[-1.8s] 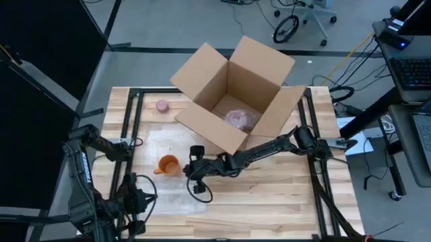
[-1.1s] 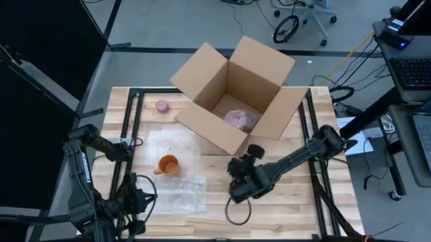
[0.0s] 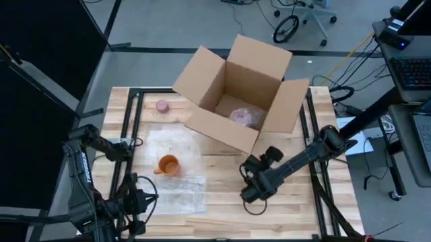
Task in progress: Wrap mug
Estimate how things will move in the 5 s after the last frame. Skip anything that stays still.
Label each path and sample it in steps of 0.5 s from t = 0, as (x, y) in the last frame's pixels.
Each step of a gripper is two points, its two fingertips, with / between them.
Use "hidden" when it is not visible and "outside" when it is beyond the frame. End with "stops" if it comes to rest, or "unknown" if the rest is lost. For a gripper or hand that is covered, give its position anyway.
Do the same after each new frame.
bubble wrap sheet: (175, 171) (175, 171) (175, 171) (175, 171) (175, 171) (175, 171) (175, 171) (175, 171) (173, 165) (171, 159) (172, 157)
open cardboard box: (241, 95) (241, 95) (241, 95) (242, 95) (243, 95) (243, 94) (235, 93) (234, 92) (233, 91) (232, 89) (236, 86)
left gripper: (158, 197)/(158, 195) (159, 197)/(159, 195) (159, 197)/(159, 195) (159, 197)/(159, 195) (159, 197)/(159, 195) (159, 198)/(159, 196) (160, 198)/(160, 196) (160, 198)/(160, 196) (160, 198)/(160, 196) (160, 198)/(160, 196) (170, 190)/(169, 188)
right gripper: (243, 164)/(245, 168) (239, 164)/(240, 168) (234, 163)/(235, 167) (223, 174)/(223, 180) (211, 186)/(211, 193) (198, 172)/(197, 184) (192, 175)/(191, 185) (190, 179)/(190, 185) (187, 161)/(188, 164) (185, 136)/(185, 138) (189, 130)/(189, 132)

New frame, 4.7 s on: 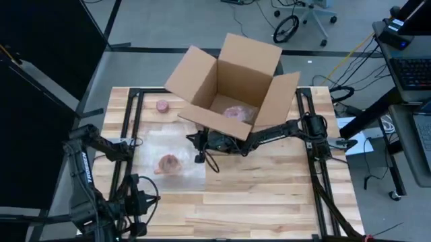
left gripper: (160, 199)/(160, 196) (171, 184)/(169, 179) (176, 167)/(169, 157) (179, 164)/(171, 151) (174, 162)/(166, 144) (170, 161)/(165, 143) (169, 160)/(168, 145) (173, 162)/(173, 150) (175, 161)/(175, 155) stops
right gripper: (186, 136)/(186, 138) (189, 130)/(189, 132) (189, 131)/(189, 134) (188, 132)/(186, 141) (188, 134)/(186, 148) (190, 142)/(188, 156) (192, 149)/(190, 163) (193, 150)/(191, 165) (194, 151)/(192, 165) stops

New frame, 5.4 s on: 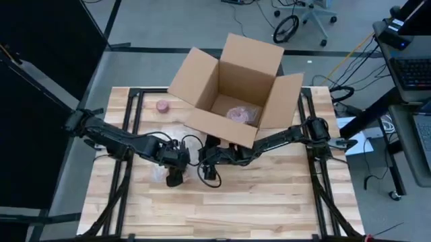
orange mug: (171, 165) (171, 165) (171, 165) (171, 165) (174, 168) (180, 178) (183, 188) stops
bubble wrap sheet: (175, 153) (175, 154) (175, 154) (175, 154) (177, 154) (185, 164) (190, 172) stops
left gripper: (176, 161)/(176, 157) (176, 162)/(176, 154) (174, 162)/(176, 147) (176, 163)/(177, 151) (179, 163)/(180, 160) (182, 173)/(183, 169) (182, 182)/(184, 178) (182, 182)/(184, 178) (182, 182)/(184, 177) (182, 184)/(185, 172) (182, 183)/(186, 167)
right gripper: (198, 150)/(196, 164) (198, 150)/(196, 164) (198, 150)/(196, 164) (199, 151)/(197, 165) (201, 154)/(200, 168) (211, 166)/(211, 179) (220, 176)/(220, 188) stops

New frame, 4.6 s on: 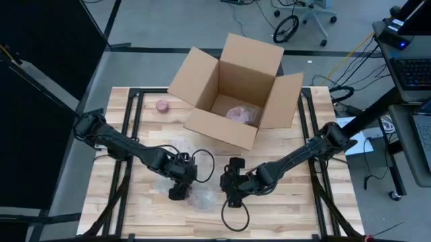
left gripper: (182, 184)/(185, 171) (182, 183)/(186, 167) (181, 184)/(186, 166) (181, 182)/(186, 166) (185, 184)/(188, 174) (188, 186)/(190, 182) (188, 186)/(190, 182) (188, 186)/(190, 182) (190, 186)/(191, 182) stops
right gripper: (222, 175)/(222, 188) (222, 175)/(222, 188) (222, 175)/(222, 188) (221, 176)/(221, 188) (220, 177)/(220, 189) (218, 178)/(218, 190) (217, 181)/(217, 193) (218, 195)/(216, 207) (210, 195)/(209, 203) (202, 196)/(202, 200) (199, 195)/(199, 198)

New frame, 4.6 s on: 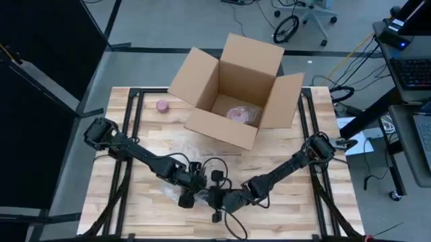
left gripper: (192, 188)/(193, 184) (191, 187)/(193, 183) (191, 187)/(193, 181) (191, 189)/(194, 178) (186, 189)/(188, 174) (186, 190)/(185, 175) (188, 190)/(188, 178) (190, 189)/(189, 181) (191, 188)/(191, 184) (192, 190)/(192, 178) (185, 188)/(185, 172)

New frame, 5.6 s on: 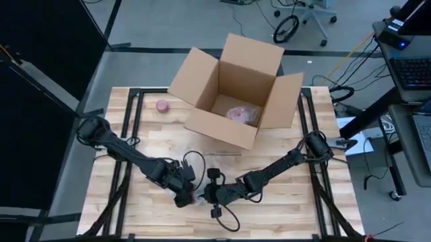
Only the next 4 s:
left gripper: (189, 192)/(187, 176) (193, 190)/(192, 186) (194, 190)/(194, 186) (194, 191)/(194, 187) (192, 192)/(192, 184) (193, 193)/(190, 179) (196, 189)/(191, 173) (197, 192)/(193, 179) (197, 194)/(195, 185)

